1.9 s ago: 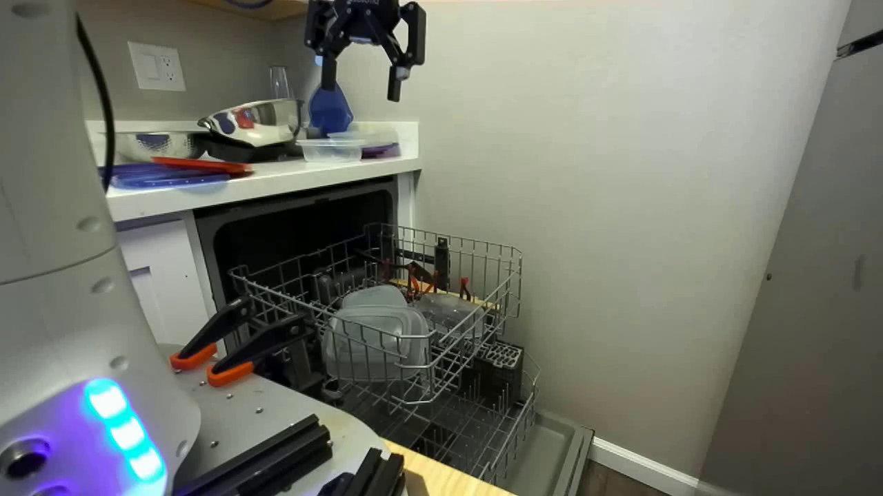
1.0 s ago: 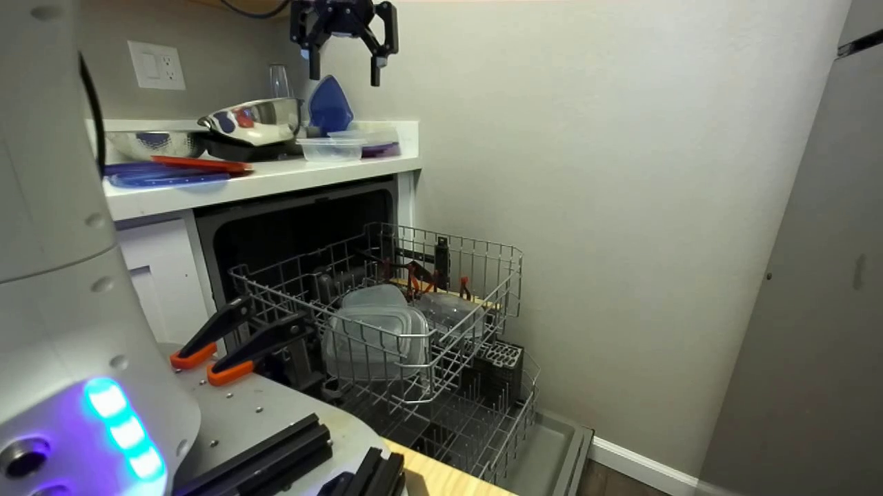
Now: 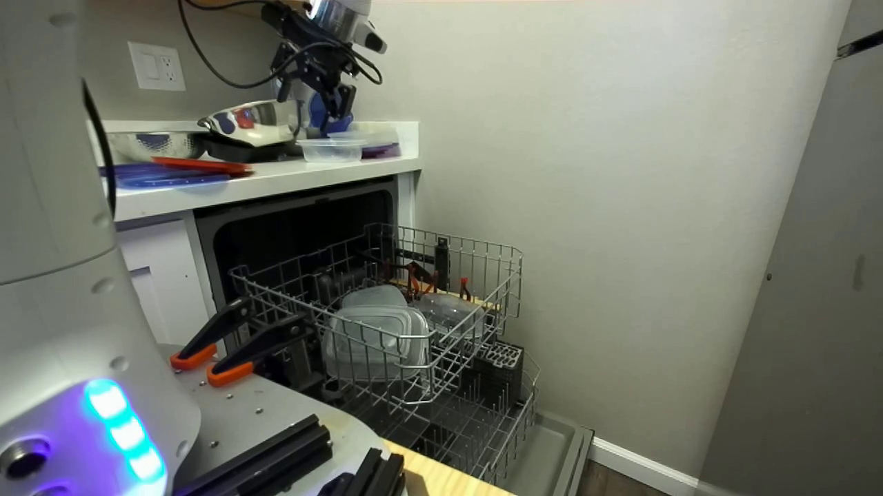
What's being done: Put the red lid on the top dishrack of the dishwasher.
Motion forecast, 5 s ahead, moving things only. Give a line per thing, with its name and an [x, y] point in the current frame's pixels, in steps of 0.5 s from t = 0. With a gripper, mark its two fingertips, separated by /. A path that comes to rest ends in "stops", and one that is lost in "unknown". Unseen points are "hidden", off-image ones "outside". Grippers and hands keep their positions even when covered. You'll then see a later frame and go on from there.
gripper: [322, 130]/[283, 104] [317, 132]/[279, 104] [309, 140]/[272, 111] [286, 170]/[256, 136] [278, 172]/[253, 134] [266, 166]/[244, 127] [255, 168]/[234, 128] [248, 170]/[225, 129] [244, 171]/[218, 130] [235, 171]/[208, 130] [245, 172]/[217, 135]

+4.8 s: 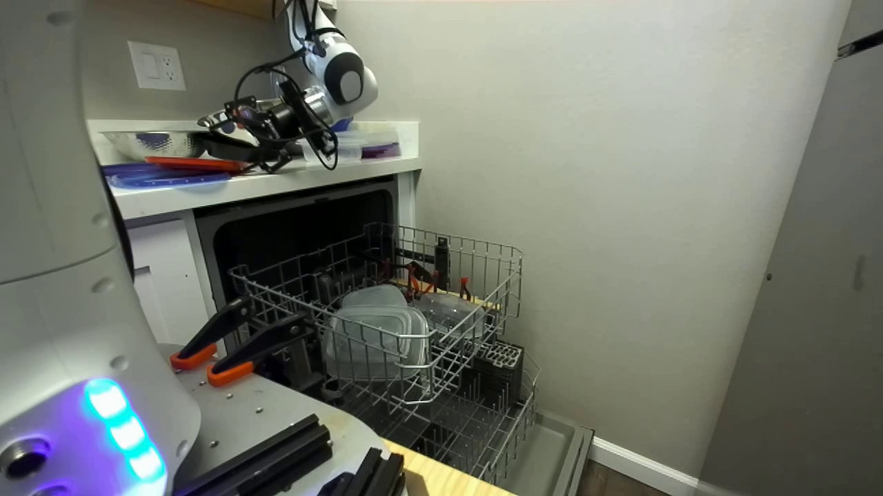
red lid: [195, 165] [195, 165] [195, 165] [191, 164] [182, 158] [183, 154] [207, 144] [241, 130] [275, 116] [292, 125] [308, 136]
gripper: [240, 172]/[212, 133] [248, 172]/[219, 136] [246, 172]/[218, 136] [234, 172]/[212, 146] [224, 166]/[216, 157] [223, 163]/[220, 160] [249, 144]/[246, 140] [287, 117]/[284, 114] [308, 115]/[305, 112] [314, 120]/[311, 117] [319, 126]/[316, 124]

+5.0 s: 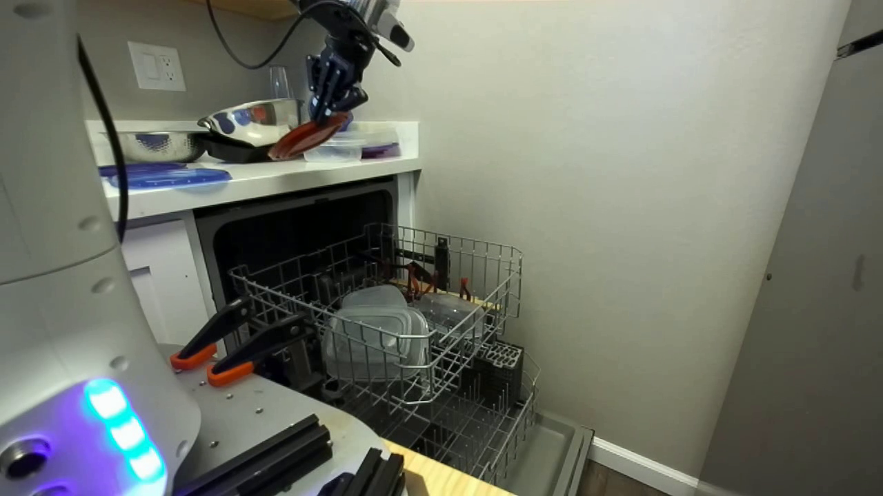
red lid: [308, 136] [318, 165] [326, 205] [362, 215] [399, 224] [424, 229] [431, 229] [442, 233] [455, 246] [451, 259] [435, 273]
gripper: [319, 126]/[316, 124] [324, 148]/[321, 146] [333, 179]/[330, 179] [366, 184]/[363, 184] [407, 189]/[403, 190] [435, 190]/[432, 192] [436, 190]/[433, 192] [444, 189]/[441, 192] [459, 212]/[456, 214] [459, 215]/[456, 218] [440, 233]/[436, 235]

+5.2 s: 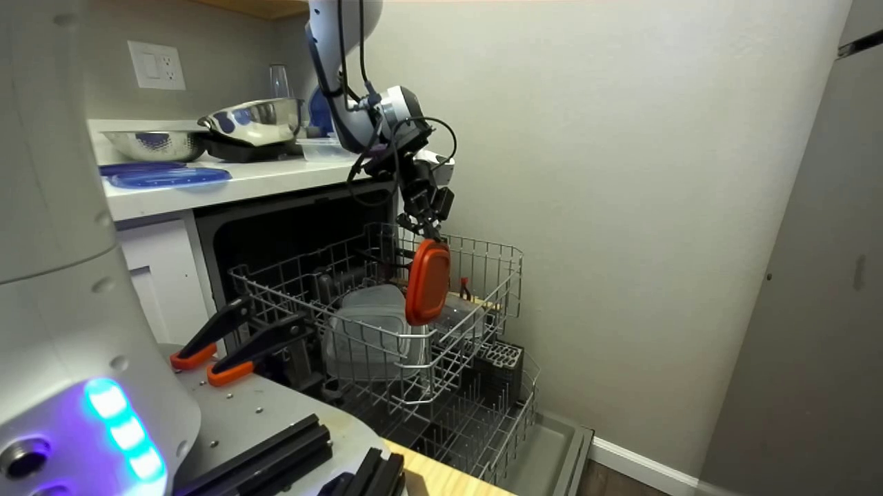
red lid: [428, 282] [437, 284] [436, 290] [433, 305] [431, 316] [431, 331] [432, 346] stops
gripper: [438, 241]/[434, 243] [448, 240]/[445, 242] [448, 246]/[445, 248] [444, 263]/[441, 265] [444, 273]/[441, 275] [453, 279]/[450, 281] [453, 283]/[450, 285] [452, 278]/[449, 280] [449, 275]/[448, 276] [443, 266]/[442, 266] [437, 246]/[436, 246]

